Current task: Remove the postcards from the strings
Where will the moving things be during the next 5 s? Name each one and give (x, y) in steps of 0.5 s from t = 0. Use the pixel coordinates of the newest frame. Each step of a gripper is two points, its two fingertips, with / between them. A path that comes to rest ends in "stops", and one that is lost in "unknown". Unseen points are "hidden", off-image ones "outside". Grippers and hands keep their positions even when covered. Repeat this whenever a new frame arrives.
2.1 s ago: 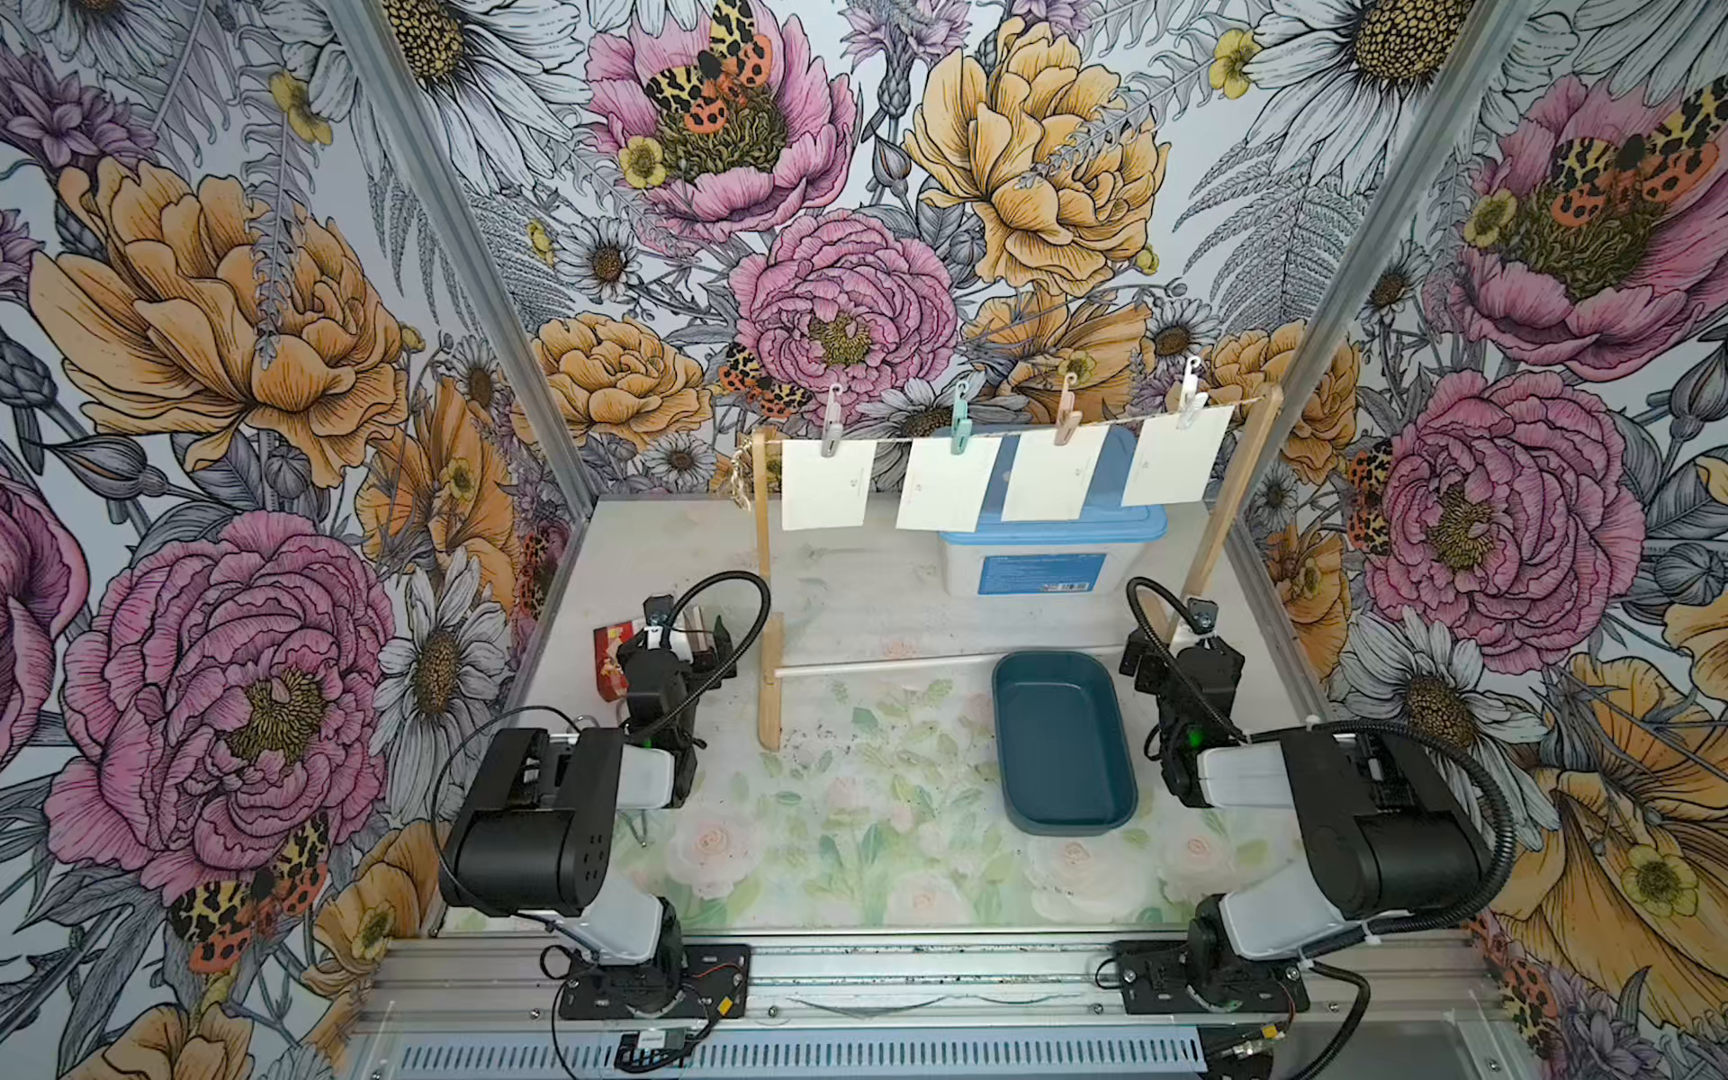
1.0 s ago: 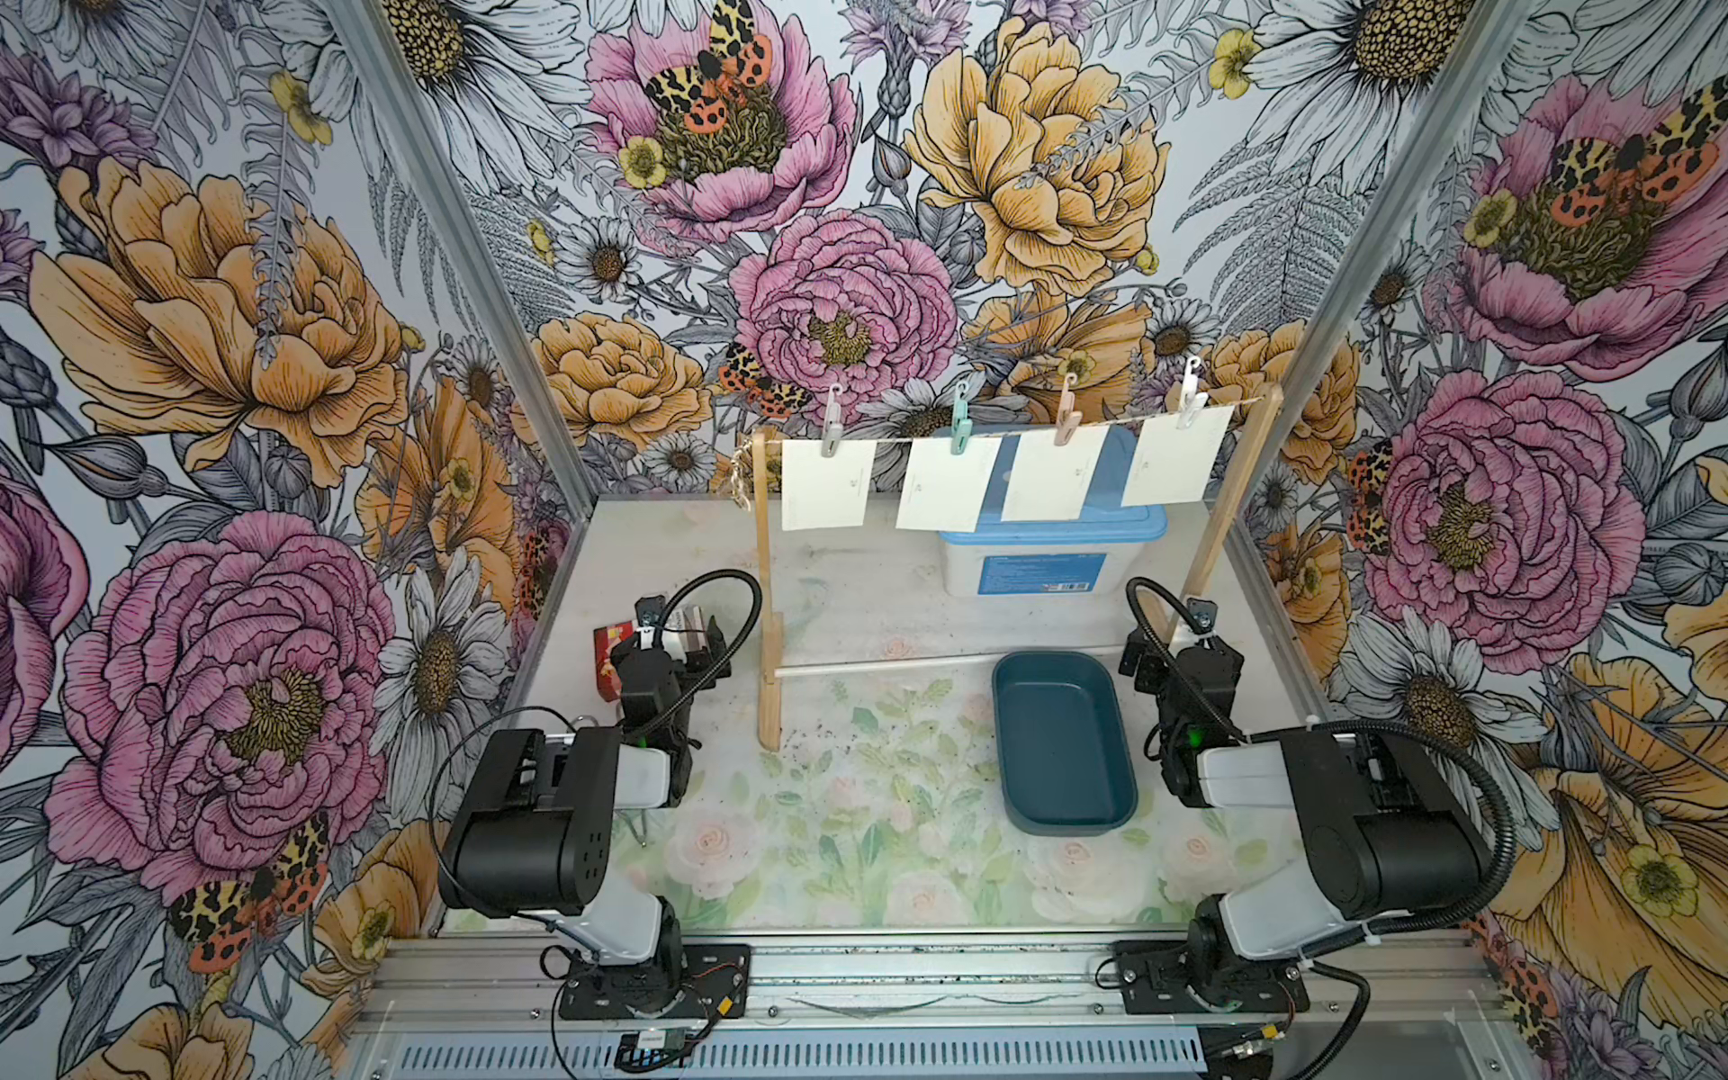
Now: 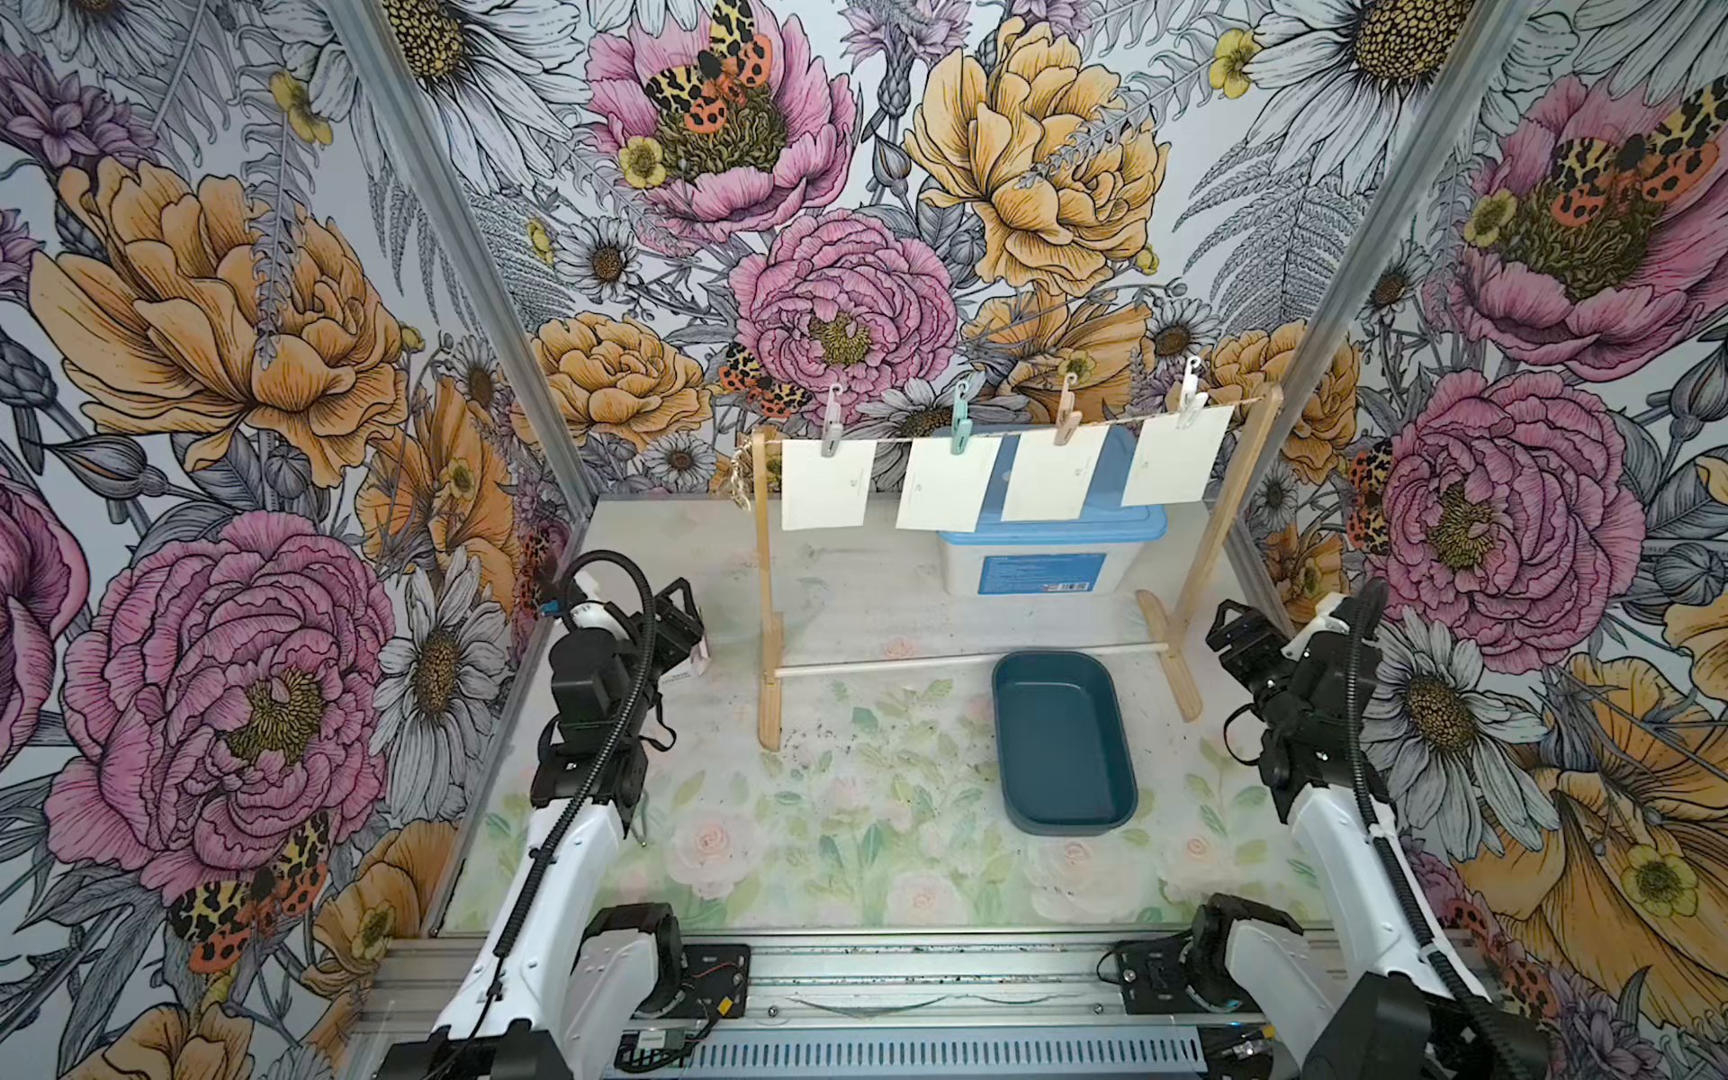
wooden rack with string: (999, 559) (999, 559) (999, 559) (996, 560) (976, 565) (934, 575) stops
cream postcard: (1175, 456) (1175, 456) (1175, 456) (1172, 457) (1156, 463) (1120, 475) stops
cream postcard: (1053, 472) (1053, 472) (1053, 472) (1051, 473) (1033, 478) (991, 489) stops
cream postcard: (948, 483) (948, 483) (948, 483) (945, 484) (924, 488) (880, 497) stops
cream postcard: (826, 483) (826, 483) (826, 483) (823, 484) (802, 488) (756, 494) stops
white clothespin: (1188, 394) (1188, 394) (1188, 394) (1186, 395) (1168, 400) (1126, 410) stops
pink clothespin: (1067, 410) (1067, 410) (1067, 410) (1064, 411) (1043, 416) (999, 427) stops
green clothespin: (961, 418) (961, 418) (961, 418) (958, 419) (937, 424) (888, 432) stops
grey-beige clothespin: (832, 421) (832, 421) (832, 421) (829, 422) (806, 426) (753, 432) stops
robot's left gripper: (644, 614)/(686, 584) (824, 655)/(861, 655) (913, 670)/(955, 681) (959, 663)/(1004, 679) (972, 642)/(1019, 658) (1003, 599)/(1054, 615) (1036, 529)/(1097, 544) (1058, 509)/(1118, 522) (1089, 505)/(1119, 518) (1116, 555)/(1125, 560) (1093, 530)/(1096, 531)
robot's right gripper: (1227, 604)/(1267, 644) (1253, 565)/(1272, 603) (1230, 532)/(1241, 569) (1198, 521)/(1204, 554) (1177, 533)/(1183, 563) (1153, 542)/(1166, 577) (1206, 530)/(1236, 573) (1207, 526)/(1241, 559) (1202, 530)/(1236, 560) (1204, 493)/(1236, 514) (1186, 486)/(1216, 499)

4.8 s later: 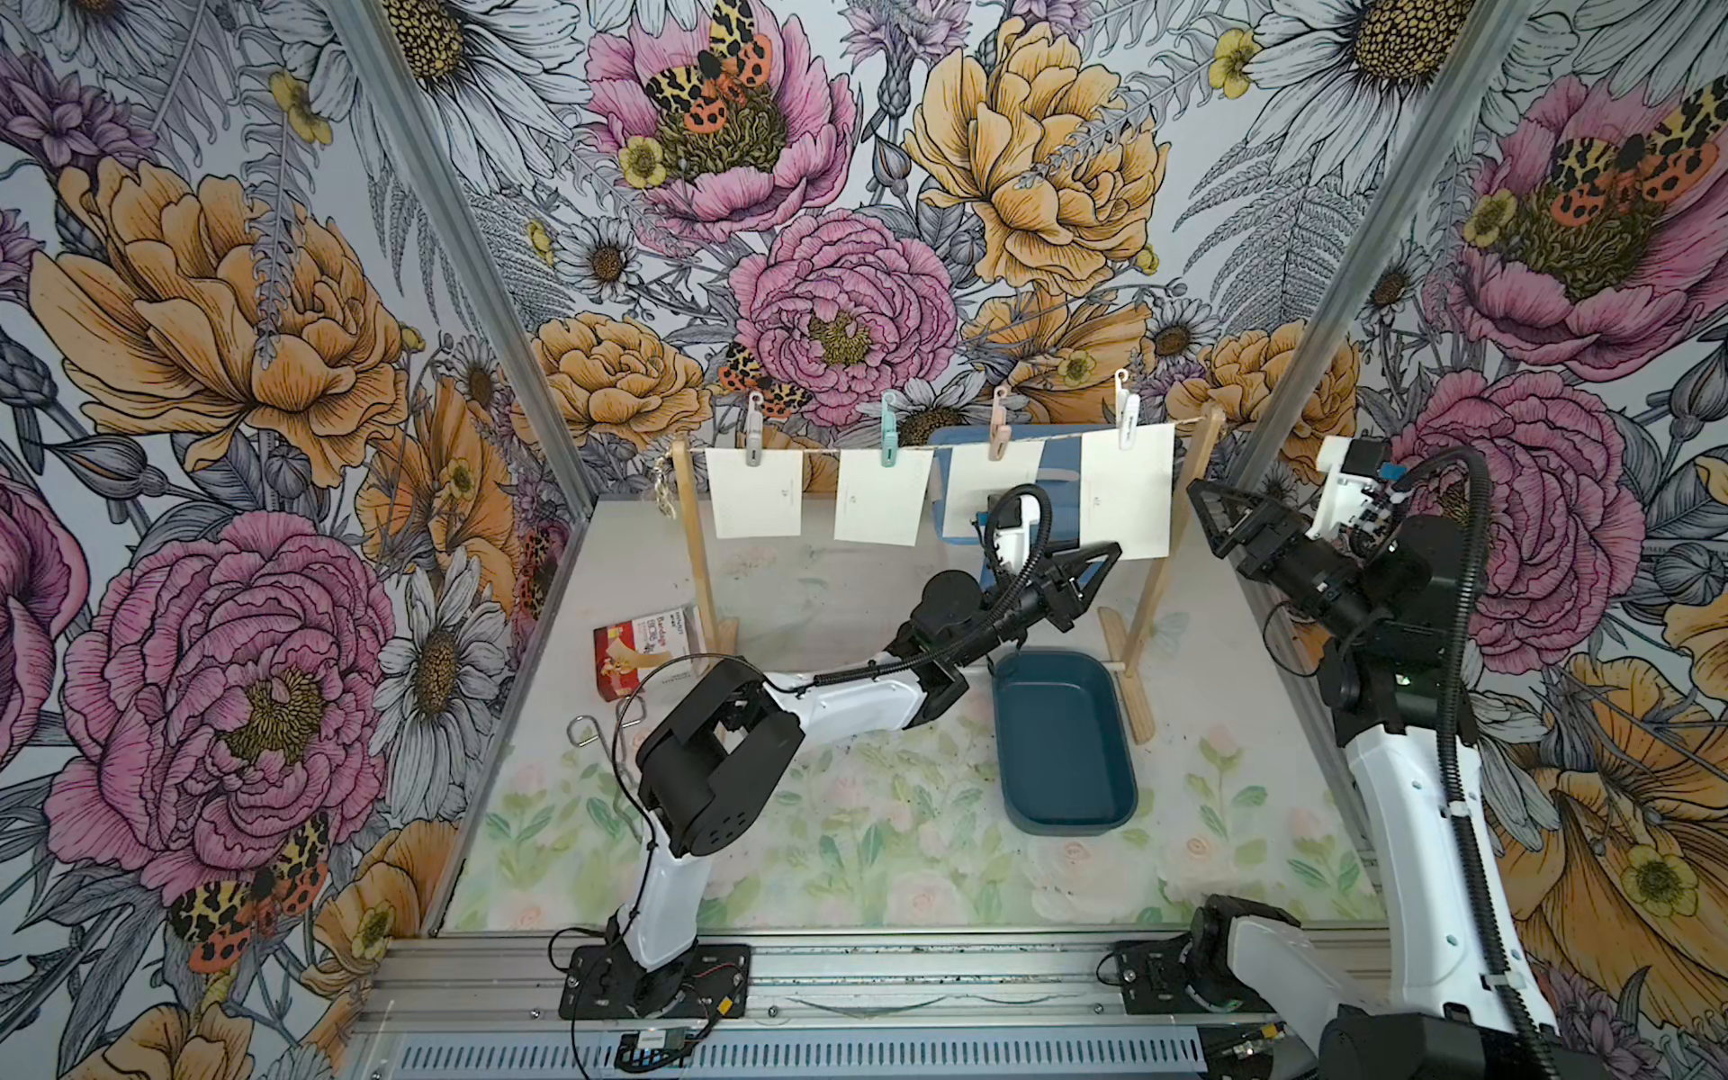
cream postcard: (1126, 491) (1117, 479) (1110, 470) (1111, 475) (1107, 472) (1105, 471) (1102, 471) (1098, 472) (1097, 472) stops
robot's left gripper: (1105, 540)/(1119, 548) (1088, 521)/(1089, 521) (1079, 506)/(1080, 506) (1082, 511)/(1083, 511) (1078, 507)/(1078, 507) (1078, 510)/(1079, 510) (1075, 508)/(1076, 508) (1074, 511)/(1074, 511) stops
robot's right gripper: (1192, 484)/(1224, 498) (1191, 454)/(1221, 456) (1185, 381)/(1208, 372) (1165, 349)/(1178, 336) (1132, 363)/(1138, 349) (1131, 373)/(1133, 356) (1119, 392)/(1121, 376) (1098, 399)/(1104, 378) (1096, 383)/(1118, 368) (1088, 354)/(1112, 340) (1071, 367)/(1087, 359)

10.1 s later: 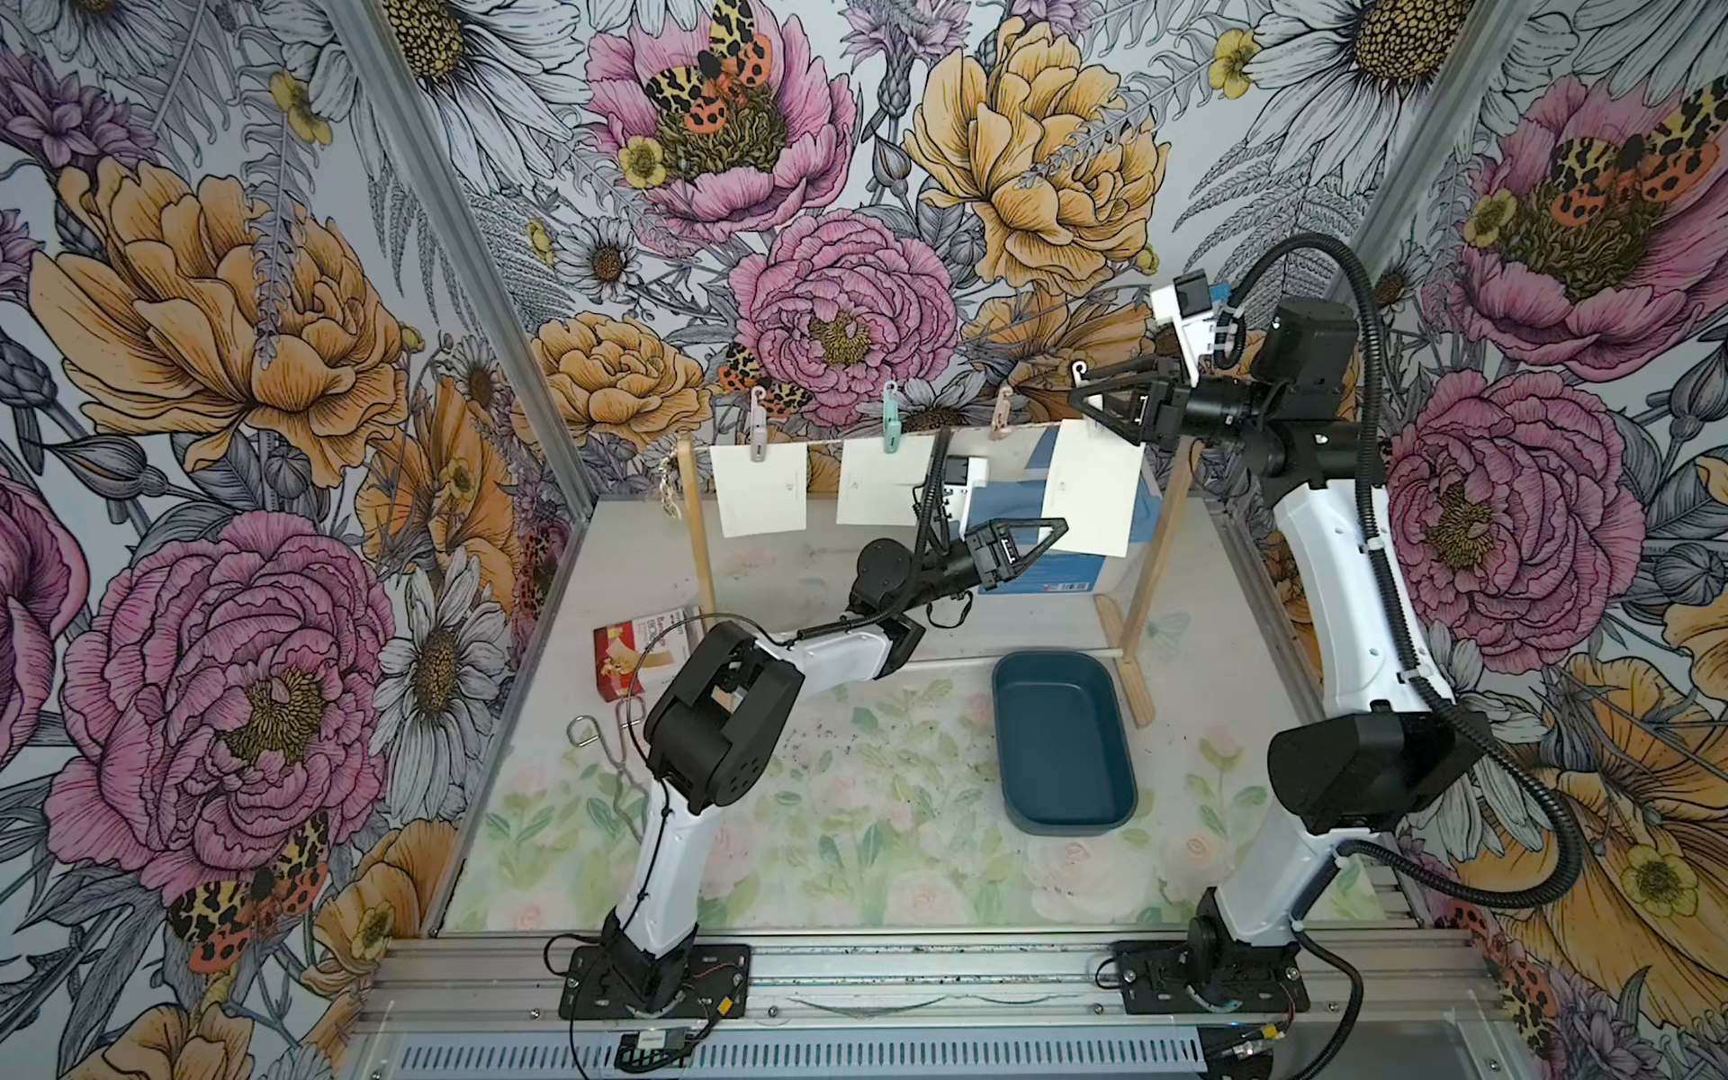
robot's right gripper: (1070, 396)/(1073, 384) (1070, 394)/(1072, 386) (1066, 390)/(1067, 385) (1061, 394)/(1063, 383) (1064, 400)/(1063, 384) (1070, 395)/(1070, 384) (1074, 398)/(1073, 382) (1080, 375)/(1102, 356) (1063, 351)/(1078, 336) (1045, 371)/(1048, 359) (1048, 381)/(1043, 370)

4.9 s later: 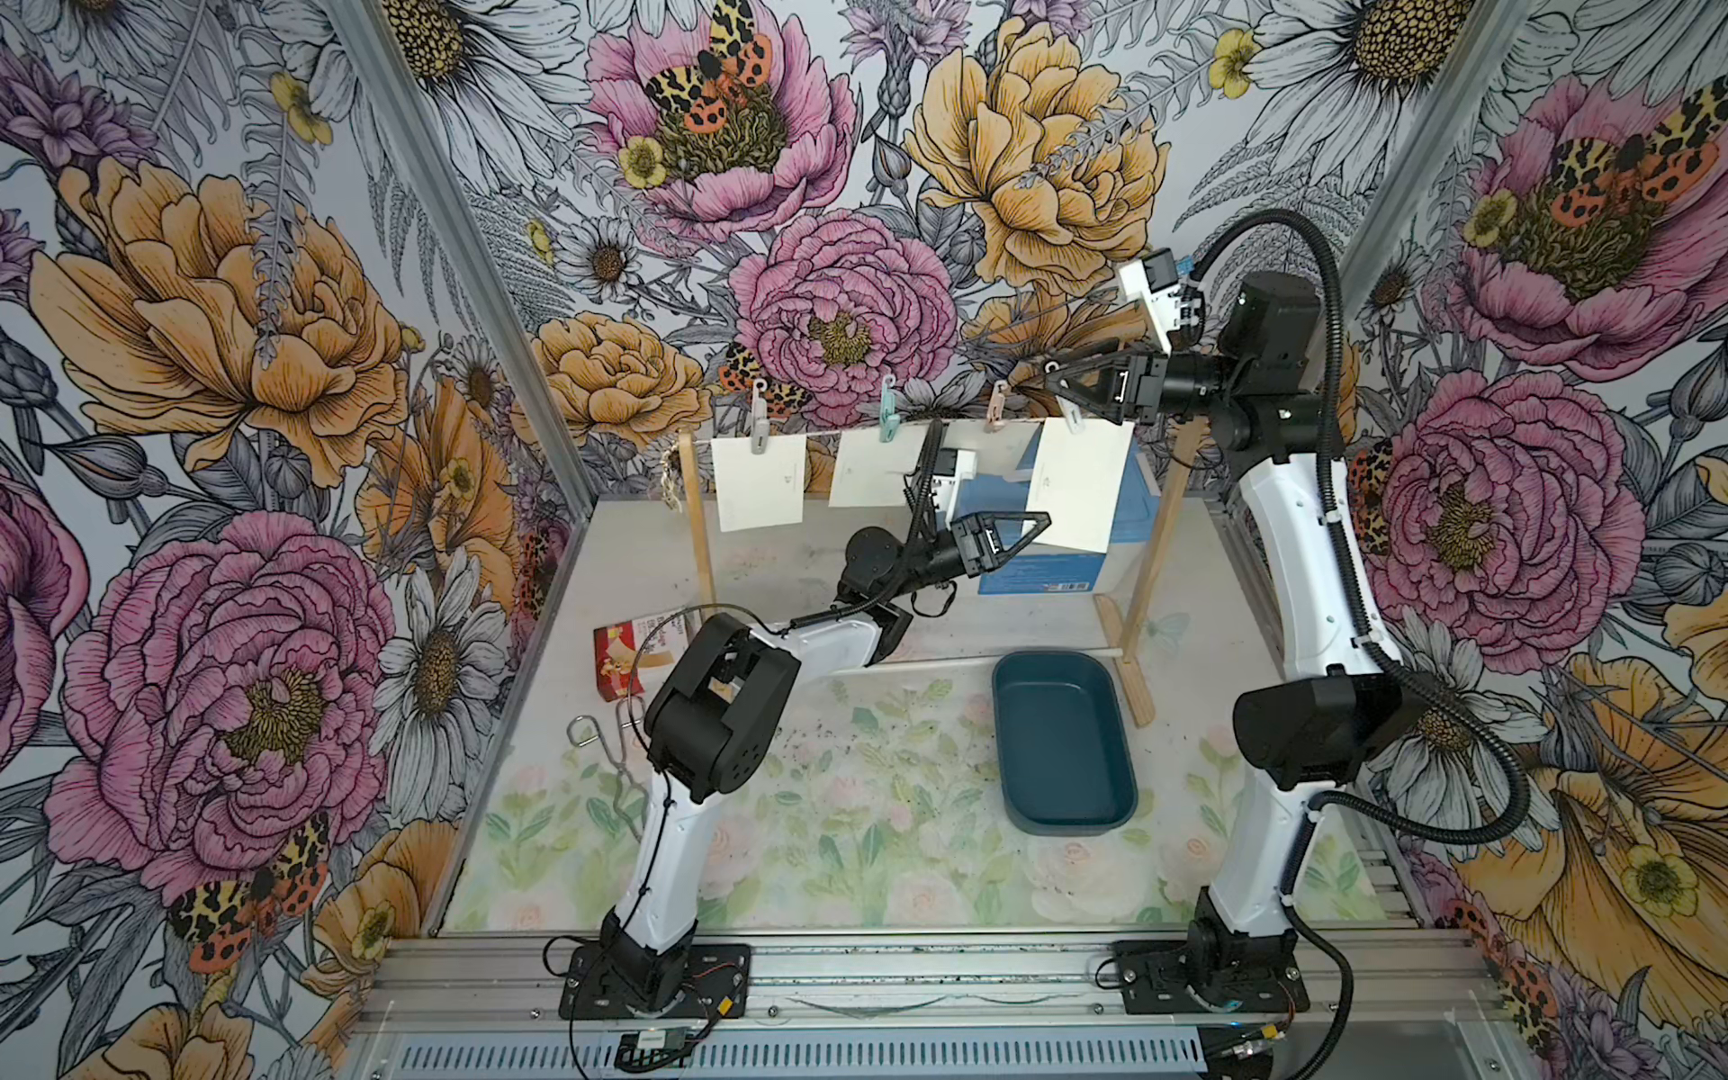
cream postcard: (1077, 483) (1077, 488) (1080, 489) (1083, 486) (1079, 505) (1063, 544) (1012, 608) (961, 656) (922, 691) (905, 707) (908, 722)
white clothespin: (1067, 400) (1069, 397) (1069, 397) (1072, 397) (1079, 382) (1099, 367) (1124, 410) (1111, 533) (1091, 627) (1071, 664) (1062, 685)
robot's left gripper: (1049, 519)/(1049, 519) (1051, 524)/(1051, 524) (1051, 522)/(1051, 522) (1051, 522)/(1051, 522) (1051, 529)/(1051, 529) (1045, 575)/(1045, 575) (991, 642)/(991, 642) (934, 689)/(934, 689) (907, 723)/(908, 723) (882, 738)/(894, 726) (882, 750)/(883, 750)
robot's right gripper: (1046, 380)/(1043, 369) (1044, 399)/(1042, 388) (1044, 393)/(1043, 385) (1044, 389)/(1044, 384) (1046, 373)/(1048, 369) (1065, 343)/(1071, 338) (1092, 383)/(1100, 377) (1091, 538)/(1100, 534) (1053, 625)/(1062, 622) (1043, 645)/(1052, 642) (1034, 680)/(1043, 678)

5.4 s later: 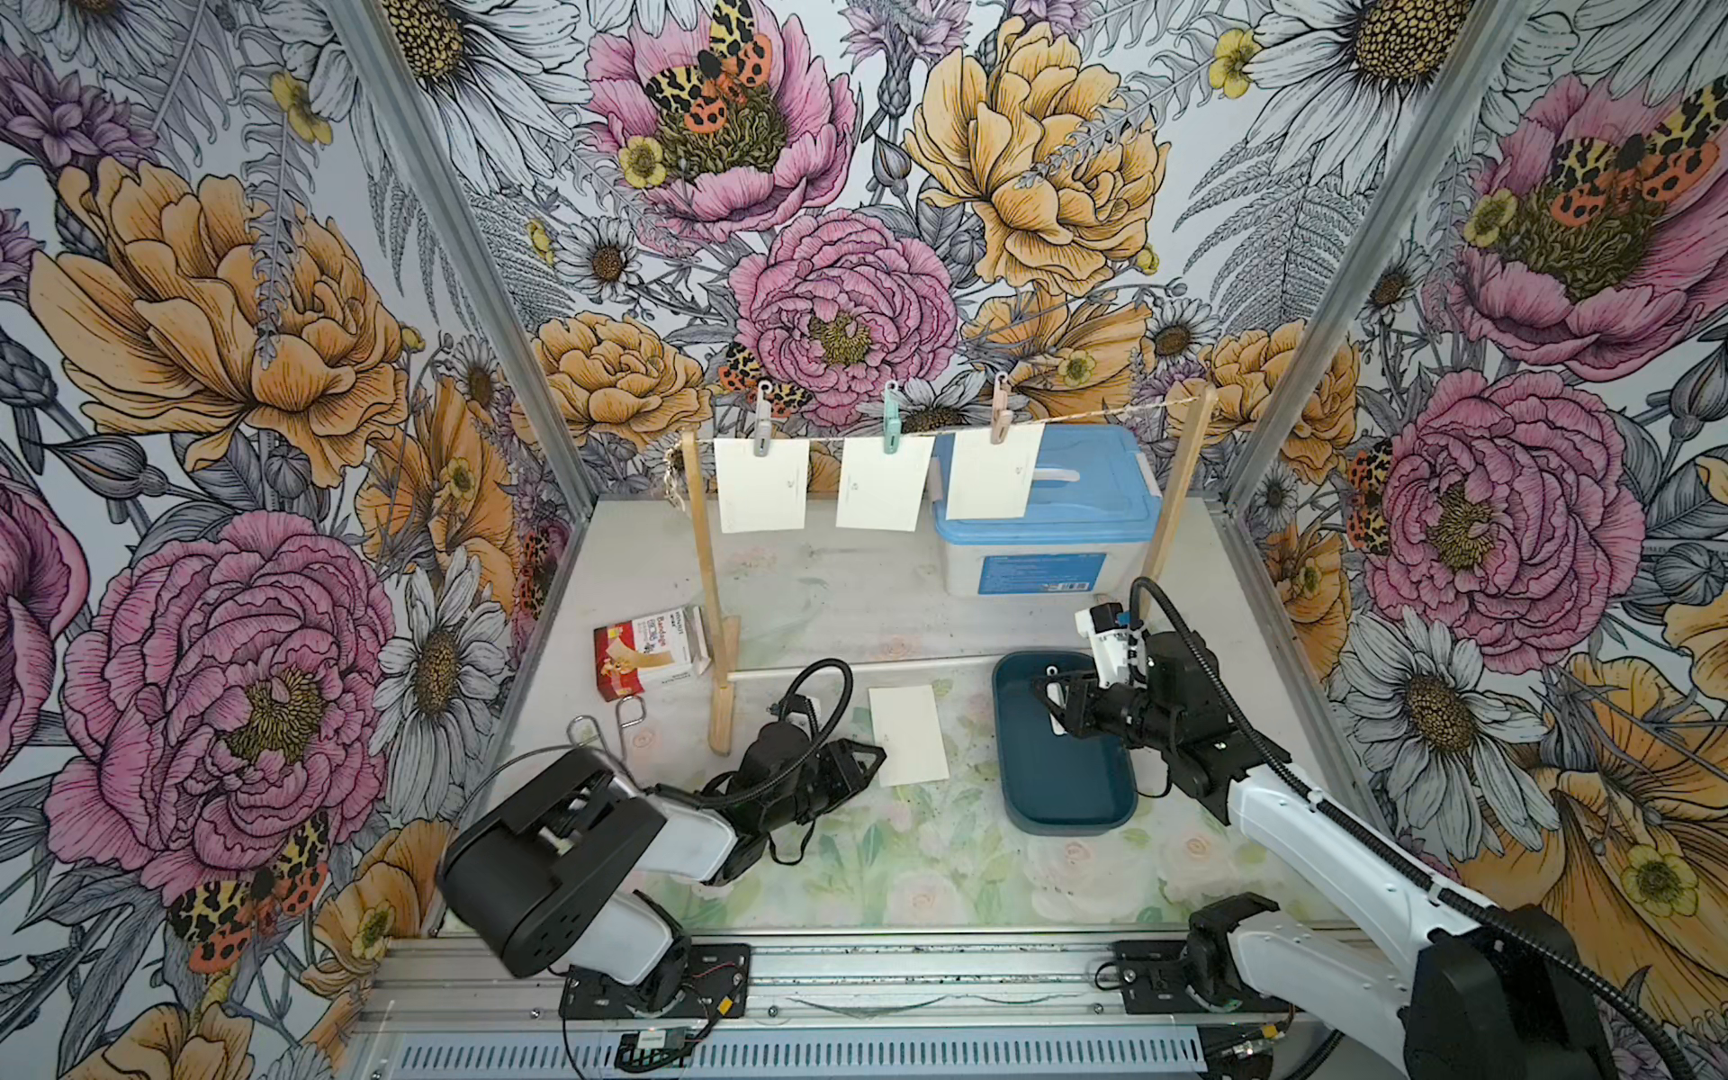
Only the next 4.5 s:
white clothespin: (1056, 702) (1041, 723) (1023, 748) stops
robot's left gripper: (866, 768)/(883, 755) (818, 725)/(851, 714) (857, 654)/(897, 653) (916, 557)/(966, 562) (942, 508)/(991, 512) (969, 502)/(995, 510) (989, 530)/(1001, 536) (1007, 544)/(1008, 545) (988, 537)/(989, 538) (991, 543)/(991, 543)
robot's right gripper: (1029, 684)/(1039, 683) (1020, 705)/(1035, 706) (1025, 674)/(1064, 672) (1029, 666)/(1064, 656) (1031, 673)/(1062, 658) (1027, 674)/(1058, 658) (1025, 660)/(1057, 644) (1028, 652)/(1061, 634) (1036, 545)/(1067, 521) (1027, 442)/(1053, 420)

